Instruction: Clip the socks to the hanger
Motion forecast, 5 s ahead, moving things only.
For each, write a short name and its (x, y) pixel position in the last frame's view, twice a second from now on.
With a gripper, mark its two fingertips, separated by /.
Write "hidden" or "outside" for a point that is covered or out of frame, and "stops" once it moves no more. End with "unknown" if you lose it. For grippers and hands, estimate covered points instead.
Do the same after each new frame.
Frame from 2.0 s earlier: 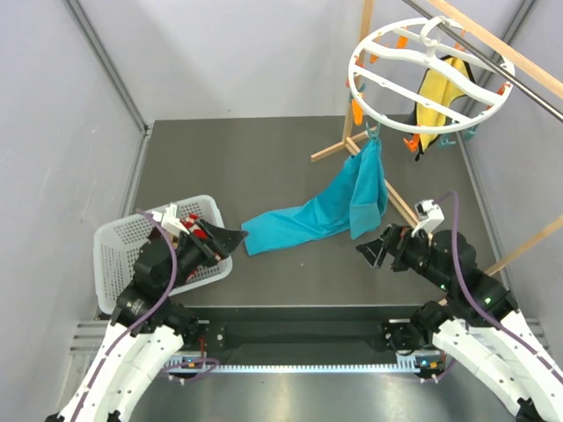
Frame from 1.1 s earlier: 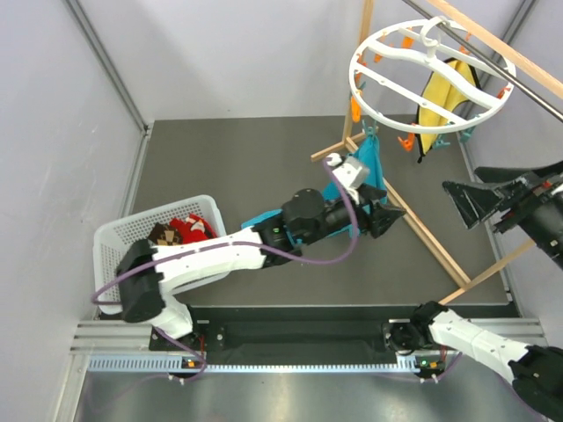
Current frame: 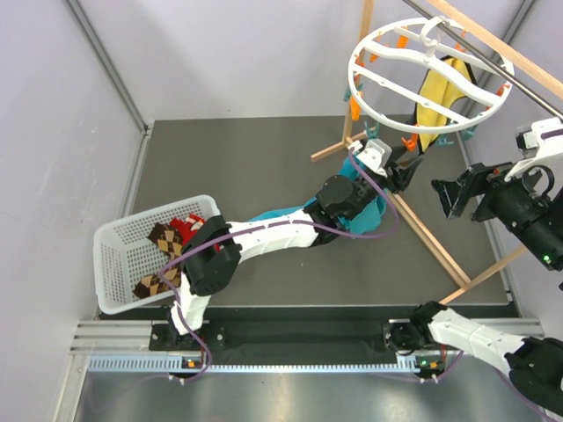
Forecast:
red sock: (194, 230) (194, 230) (194, 230) (194, 230) (194, 230) (194, 230) (194, 230) (199, 238) stops
white round clip hanger: (431, 76) (431, 76) (433, 86) (432, 86) (426, 82) (424, 78) (421, 76) (415, 75) stops
orange clip: (411, 142) (418, 142) (400, 140) (394, 140) (393, 143) (394, 145) (393, 147) (391, 151) stops
robot's left gripper: (409, 147)/(422, 155) (420, 146)/(422, 147) (403, 145)/(406, 147) (400, 151)/(403, 153) (400, 151)/(403, 153) (389, 154)/(401, 163) (267, 190)/(282, 191) (188, 228)/(206, 220) (189, 218)/(202, 211) (193, 223)/(204, 213) (197, 228)/(202, 222)
robot's right gripper: (435, 177)/(473, 168) (422, 172)/(457, 163) (399, 156)/(420, 152) (388, 146)/(409, 144) (384, 142)/(403, 141) (400, 131)/(400, 131) (401, 132)/(401, 132) (397, 136)/(397, 136) stops

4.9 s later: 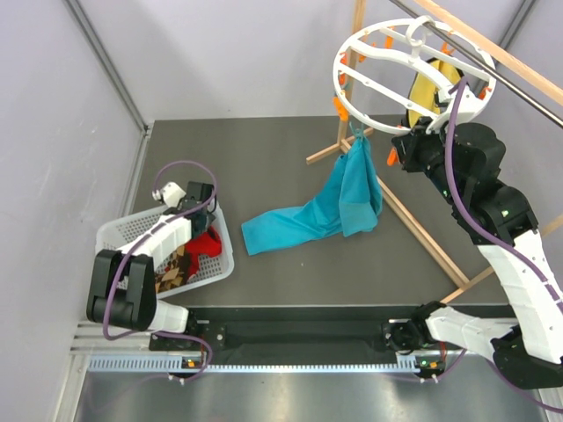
red sock: (203, 240) (199, 223) (253, 192) (318, 210) (360, 199) (366, 189) (374, 189) (380, 189) (382, 186) stops
white round clip hanger: (414, 76) (412, 76) (404, 79) (398, 81) (398, 81) (399, 80) (399, 80) (401, 82) (403, 82) (406, 81) (408, 80)
robot's left gripper: (196, 228)/(203, 221) (189, 199)/(189, 199) (246, 176)/(246, 176) (346, 212)/(346, 212) (363, 193)/(363, 193) (370, 183)/(370, 183) (377, 186)/(377, 186) (384, 182)/(384, 182) (382, 179)/(382, 179) (384, 179)/(384, 179) (389, 175)/(389, 175)
robot's right gripper: (399, 138)/(399, 138) (397, 139)/(398, 139) (391, 142)/(391, 142) (388, 145)/(389, 145) (394, 144)/(395, 144) (395, 145)/(395, 145) (396, 145)/(396, 145) (397, 146)/(398, 146) (400, 147)/(401, 147) (402, 149)/(402, 149) (404, 150)/(405, 150)

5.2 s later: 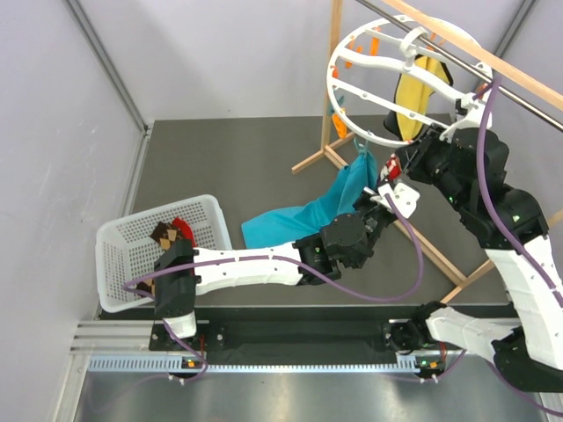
red sock: (384, 184) (381, 183) (363, 179) (341, 177) (338, 175) (365, 174) (383, 173) (384, 171) (380, 172) (370, 170) (364, 168)
orange clip: (395, 163) (390, 160) (373, 152) (355, 142) (351, 140) (371, 149) (384, 154) (386, 151) (386, 151) (374, 149) (366, 147)
teal clip: hidden hidden hidden hidden (382, 150) (407, 153) (425, 154) (431, 153) (424, 153) (411, 153) (401, 154)
robot's left gripper: (389, 177)/(389, 177) (387, 176)/(387, 176) (347, 162)/(347, 162) (329, 155)/(329, 155) (322, 155)/(336, 159) (364, 181)/(371, 188) (407, 192)/(423, 208) (411, 163)/(440, 182) (418, 143)/(439, 155) (419, 166)/(423, 170) (410, 151)/(421, 160)
robot's right gripper: (402, 150)/(406, 152) (390, 149)/(418, 157) (392, 161)/(423, 158) (384, 174)/(411, 166) (385, 175)/(412, 168) (392, 176)/(414, 171) (433, 160)/(455, 159) (444, 159)/(468, 158) (440, 162)/(461, 161) (425, 169)/(441, 167) (417, 171)/(431, 168)

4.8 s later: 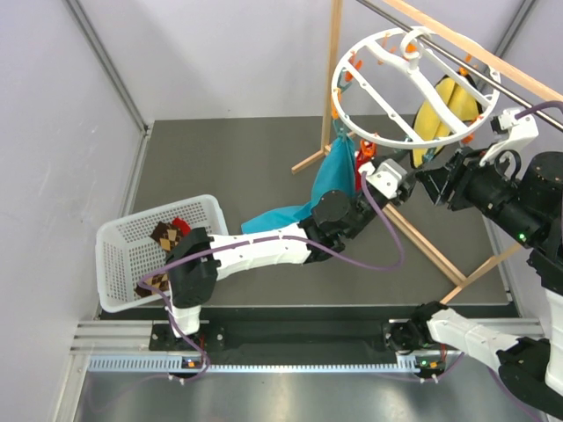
red sock: (364, 169) (363, 168) (362, 170) (361, 175) (360, 178) (359, 178) (358, 178) (355, 178) stops
white round clip hanger: (416, 87) (417, 88) (418, 89) (419, 91) (419, 91) (418, 91) (417, 91) (412, 88) (413, 84) (401, 82) (403, 83)
orange clip: (367, 148) (365, 147) (364, 147) (364, 148) (364, 148) (363, 148) (362, 147) (359, 146) (360, 145) (355, 142) (355, 140)
teal clip: (402, 153) (399, 155) (397, 156) (396, 158) (395, 159) (393, 159) (391, 158) (386, 158) (385, 158) (383, 157) (382, 155)
robot's left gripper: (410, 150)/(424, 161) (398, 160)/(410, 170) (382, 151)/(402, 165) (394, 147)/(398, 150) (399, 156)/(403, 160) (396, 154)/(400, 158) (396, 158)/(400, 162) (394, 158)/(398, 161) stops
robot's right gripper: (418, 170)/(433, 168) (412, 171)/(425, 169) (411, 172)/(423, 169) (406, 172)/(418, 170) (393, 169)/(405, 167) (391, 165)/(408, 162) (390, 156)/(409, 154) (384, 156)/(401, 154) (382, 155)/(397, 153) (384, 152)/(402, 151) (384, 148)/(393, 147)

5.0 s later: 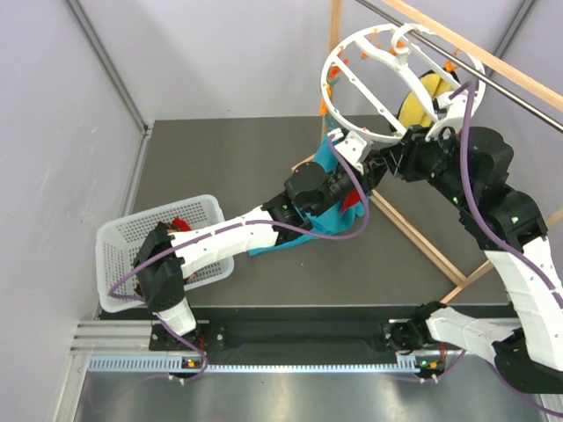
red sock: (352, 176) (353, 170) (354, 171) (370, 169) (379, 170) (376, 170) (372, 167) (367, 171) (362, 178) stops
white round clip hanger: (403, 83) (411, 81) (413, 81) (411, 80) (409, 81) (409, 82) (410, 82) (412, 85) (416, 90) (420, 88) (417, 84)
orange clip: (355, 140) (355, 137) (355, 137) (371, 144) (381, 150) (379, 150) (373, 149) (368, 148) stops
teal clip: (382, 155) (385, 152) (388, 151) (405, 149) (418, 149) (417, 151) (412, 152) (405, 154) (397, 156) (394, 156) (399, 156)
robot's left gripper: (392, 155)/(396, 158) (394, 160)/(405, 171) (390, 155)/(401, 164) (386, 153)/(395, 159) (399, 163)/(416, 181) (406, 160)/(427, 180) (410, 148)/(426, 164) (402, 141)/(415, 152) (397, 150)/(402, 154) (395, 150)/(402, 158) (399, 151)/(406, 157)
robot's right gripper: (384, 148)/(394, 147) (385, 141)/(385, 141) (386, 142)/(386, 142) (392, 137)/(392, 137) (410, 143)/(412, 142) (416, 151)/(418, 151) (421, 153)/(423, 153) (419, 158)/(421, 157) (407, 159)/(410, 159) (401, 160)/(404, 159) (402, 161)/(405, 160)

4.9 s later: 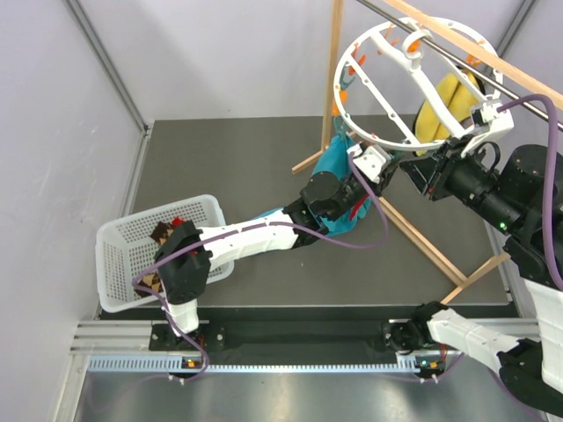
red sock: (359, 179) (373, 169) (369, 173) (363, 170) (361, 174) (361, 175) (353, 177) (358, 179) (355, 177) (354, 176) (351, 170)
white round clip hanger: (418, 84) (415, 85) (418, 88) (420, 90) (420, 94) (420, 90) (420, 92) (419, 89) (411, 87) (410, 85) (407, 81)
orange clip: (362, 146) (376, 147) (371, 146) (366, 145) (365, 143) (364, 145) (362, 147) (362, 147) (358, 145) (356, 142) (352, 135)
teal clip: (396, 156) (408, 156) (407, 156) (402, 156) (398, 156) (393, 157) (391, 158) (387, 158) (383, 156) (382, 154) (381, 150)
robot's left gripper: (399, 152)/(404, 156) (401, 153)/(410, 162) (407, 153)/(419, 169) (409, 156)/(415, 163) (401, 157)/(405, 161) (399, 153)/(404, 158) (401, 156)/(405, 161) (398, 157)/(402, 161) (396, 155)/(400, 159) (394, 152)/(398, 156) (383, 149)/(407, 169)
robot's right gripper: (401, 160)/(405, 159) (404, 162)/(408, 161) (405, 162)/(408, 161) (405, 162)/(409, 161) (400, 168)/(403, 167) (400, 168)/(403, 167) (395, 162)/(402, 161) (386, 158)/(399, 157) (383, 154)/(397, 153) (378, 148)/(390, 147) (380, 142)/(388, 141)

